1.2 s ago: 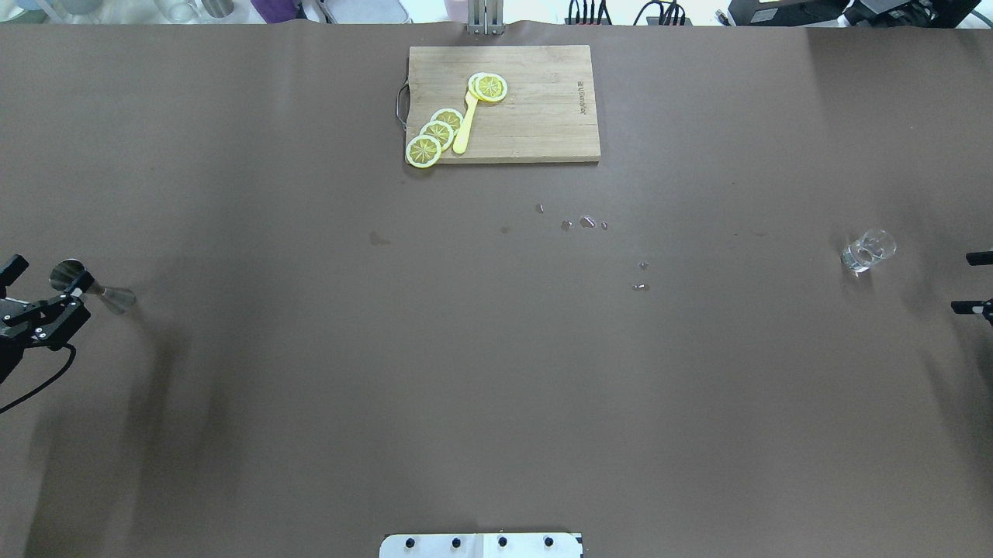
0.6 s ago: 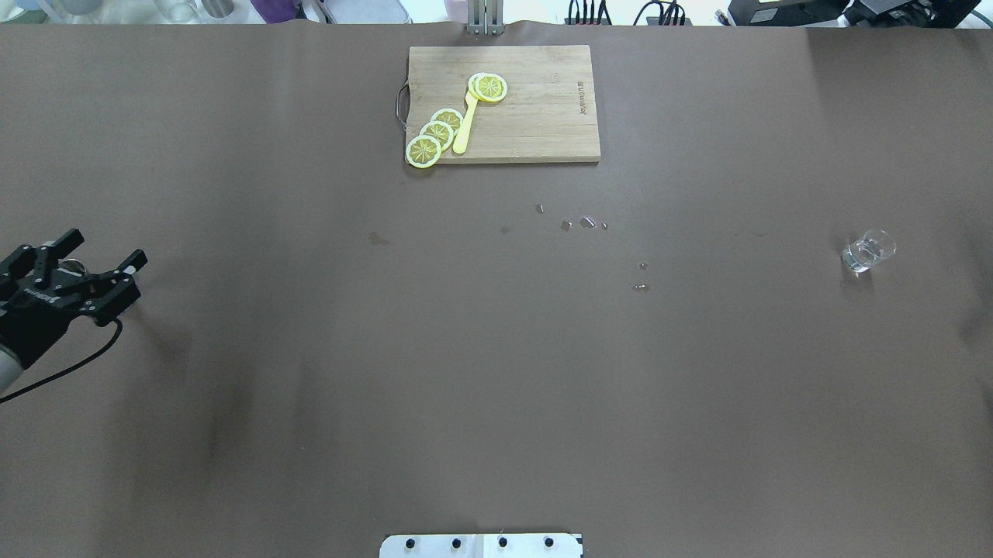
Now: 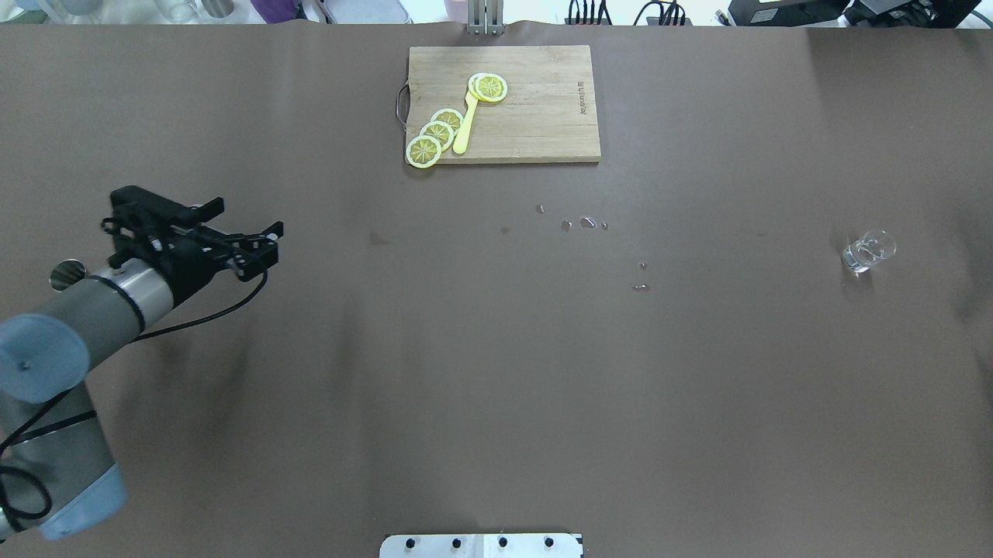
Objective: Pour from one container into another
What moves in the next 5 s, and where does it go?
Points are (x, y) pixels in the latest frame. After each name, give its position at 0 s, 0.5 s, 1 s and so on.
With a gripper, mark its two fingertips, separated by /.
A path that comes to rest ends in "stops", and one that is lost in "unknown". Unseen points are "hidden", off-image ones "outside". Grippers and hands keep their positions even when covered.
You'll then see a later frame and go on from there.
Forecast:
robot's left gripper: (224, 204)/(278, 226) (330, 169)/(381, 193) (342, 126)/(394, 151) (251, 71)/(303, 103) outside/(116, 36) outside outside outside outside outside outside

